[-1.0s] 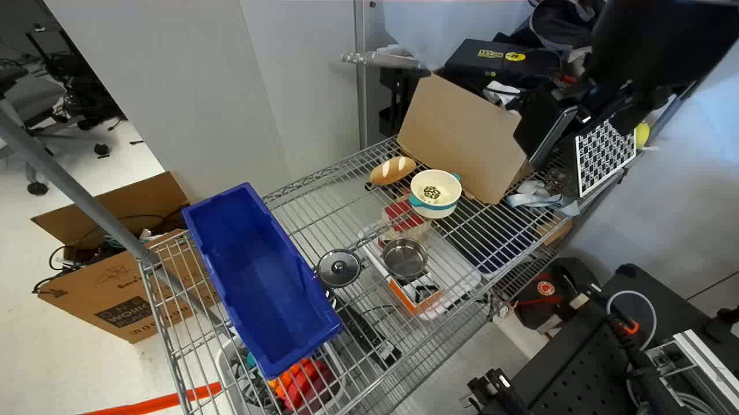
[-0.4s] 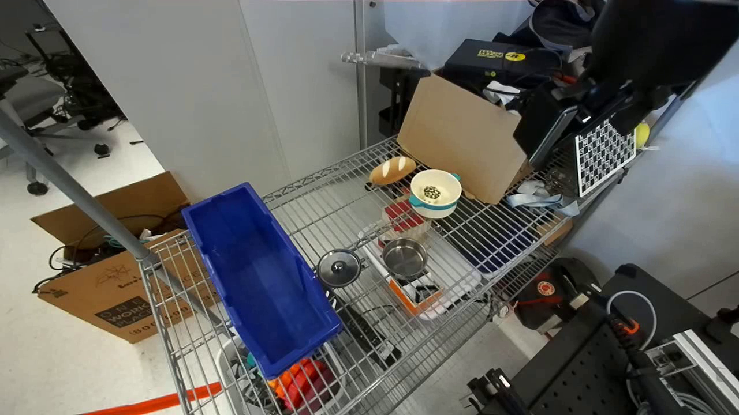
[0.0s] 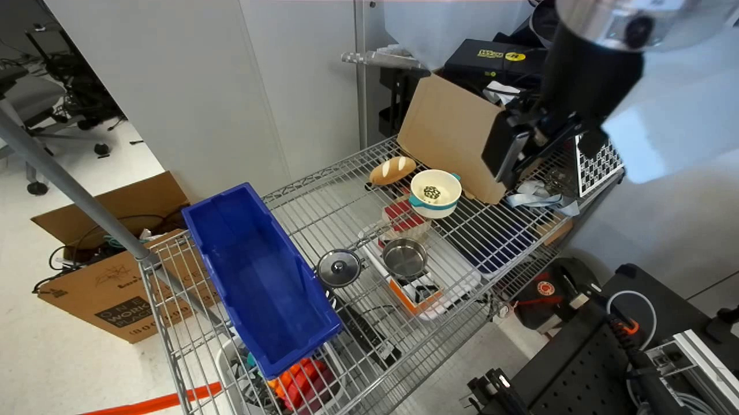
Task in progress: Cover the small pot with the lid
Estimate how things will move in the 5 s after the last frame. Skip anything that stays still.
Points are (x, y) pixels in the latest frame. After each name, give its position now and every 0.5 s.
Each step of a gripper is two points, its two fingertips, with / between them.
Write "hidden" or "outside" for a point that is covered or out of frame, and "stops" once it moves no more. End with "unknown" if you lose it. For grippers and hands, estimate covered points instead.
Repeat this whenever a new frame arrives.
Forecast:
small steel lid with knob: (338, 269) (338, 269) (338, 269) (338, 269) (338, 269) (338, 269) (338, 269) (341, 267) (343, 264) (349, 234) (376, 229)
gripper: (584, 148)/(512, 177) (477, 188)/(421, 202) (402, 216)/(356, 220) (370, 233)/(328, 234) (365, 245)/(325, 245) (361, 255)/(321, 257) (363, 260)/(324, 263) (353, 263)/(334, 265) (349, 259)/(340, 260) (346, 222)/(337, 222) (393, 220)/(384, 220)

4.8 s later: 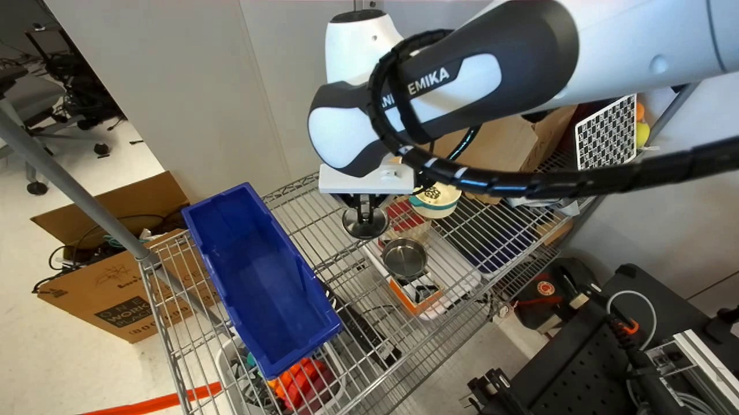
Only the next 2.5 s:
small steel lid with knob: (365, 222) (393, 240) (416, 255) (411, 257) (406, 258) (402, 259)
gripper: (372, 216)/(363, 216) (413, 234)/(404, 235) (423, 250)/(414, 250) (417, 251)/(408, 252) (409, 254)/(401, 255) (411, 253)/(392, 254)

